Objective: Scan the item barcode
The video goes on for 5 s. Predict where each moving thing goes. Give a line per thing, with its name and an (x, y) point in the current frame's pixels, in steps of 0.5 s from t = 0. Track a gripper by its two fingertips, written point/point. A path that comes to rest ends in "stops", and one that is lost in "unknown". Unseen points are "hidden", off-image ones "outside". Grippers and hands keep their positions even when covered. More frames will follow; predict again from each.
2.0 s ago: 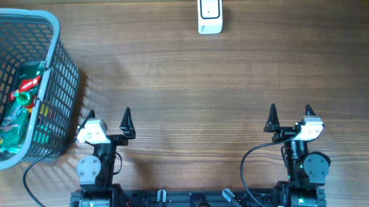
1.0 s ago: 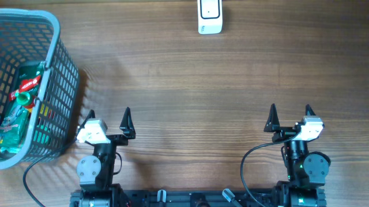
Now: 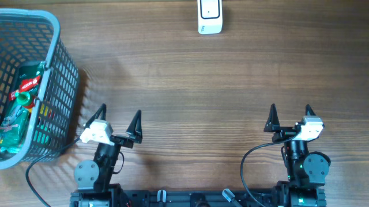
red and yellow bottle with green cap: (33, 105) (33, 105) (33, 105) (33, 105) (33, 105) (33, 105) (33, 105) (33, 105) (33, 104) (30, 100) (17, 73)
robot's left gripper: (107, 105)/(136, 111) (100, 99)/(132, 109) (91, 83)/(125, 90) (69, 78)/(106, 72) (11, 63)/(44, 34) outside/(2, 74) (18, 114)/(28, 84) (27, 113)/(35, 90) (28, 107)/(33, 96) (24, 104)/(27, 95) outside

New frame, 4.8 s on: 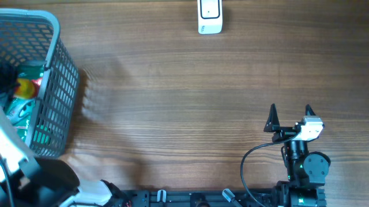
red and yellow bottle with green cap: (22, 89) (9, 50) (51, 23) (137, 36) (186, 82) (197, 94) (209, 106) (207, 111) stops
robot's left gripper: (9, 90)/(12, 79) outside (37, 33)/(40, 22) (120, 41)/(129, 35) (180, 75)/(190, 75) (196, 90)/(205, 91) (205, 96)/(214, 98) (202, 105)/(211, 109) (193, 101)/(220, 111) (179, 62)/(211, 71) (86, 36)/(123, 25)

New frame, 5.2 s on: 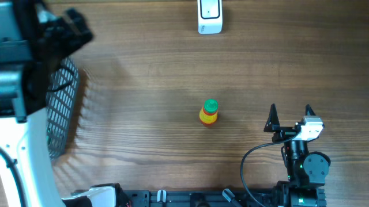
red stick sachet: hidden (24, 89) (24, 89) hidden hidden (27, 89) (28, 86) (26, 84) hidden hidden (33, 83)
robot's left gripper: (41, 44)/(76, 22) (9, 78)/(26, 44) (27, 95)/(41, 65) (32, 110)/(43, 81) (42, 116)/(53, 88) (53, 122)/(63, 97) (50, 121)/(61, 96) (15, 109)/(39, 89) outside/(29, 89) (7, 82)/(40, 75) outside/(25, 53)

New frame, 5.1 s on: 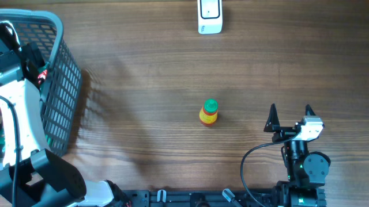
red stick sachet: (33, 83) (32, 83) (32, 83) (32, 83) (32, 83) hidden hidden hidden hidden (18, 80) (31, 82)
green 3M gloves packet: (24, 103) (24, 103) (24, 103) (24, 103) (24, 103) (24, 103) (20, 99) (6, 84) (10, 91) (19, 95) (29, 92)
robot's left gripper: outside/(25, 53) outside/(25, 58) outside/(28, 73) (2, 82)/(38, 81) (11, 82)/(38, 66) (28, 84)/(37, 59) (40, 88)/(41, 85) outside outside (13, 79)/(13, 79) (6, 73)/(6, 73)

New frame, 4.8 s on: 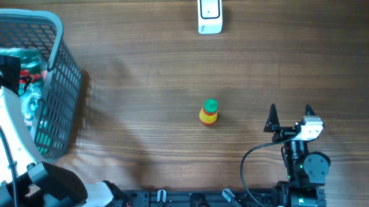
red stick sachet: (25, 78) (42, 90) (52, 91) (54, 91) (40, 76) (16, 53) (50, 37) (161, 64) (189, 94) (193, 99) (193, 99)
green 3M gloves packet: (24, 91) (39, 95) (43, 95) stops
robot's left gripper: (6, 77)/(7, 69) (7, 85)/(9, 64) (38, 94)/(40, 81) (48, 92)/(49, 87) (48, 87)/(48, 87) outside (42, 23)/(42, 23) (157, 57)/(157, 57) (189, 88)/(189, 88) (168, 47)/(186, 45) (28, 30)/(55, 2)

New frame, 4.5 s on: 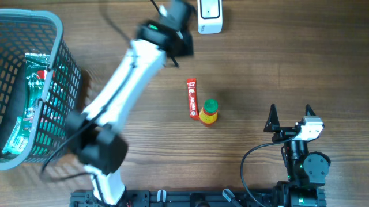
green 3M gloves packet: (43, 95) (43, 95) (43, 95) (43, 95) (43, 94) (26, 75) (22, 55) (67, 58) (146, 83) (175, 103) (179, 108)
robot's left gripper: (168, 47)/(186, 45) (28, 30)/(55, 2) outside/(1, 64) (9, 102)/(38, 89) (31, 95)/(57, 87) (30, 75)/(30, 75) outside (65, 34)/(65, 34) (148, 74)/(148, 74) (173, 95)/(175, 95) (119, 39)/(149, 26)

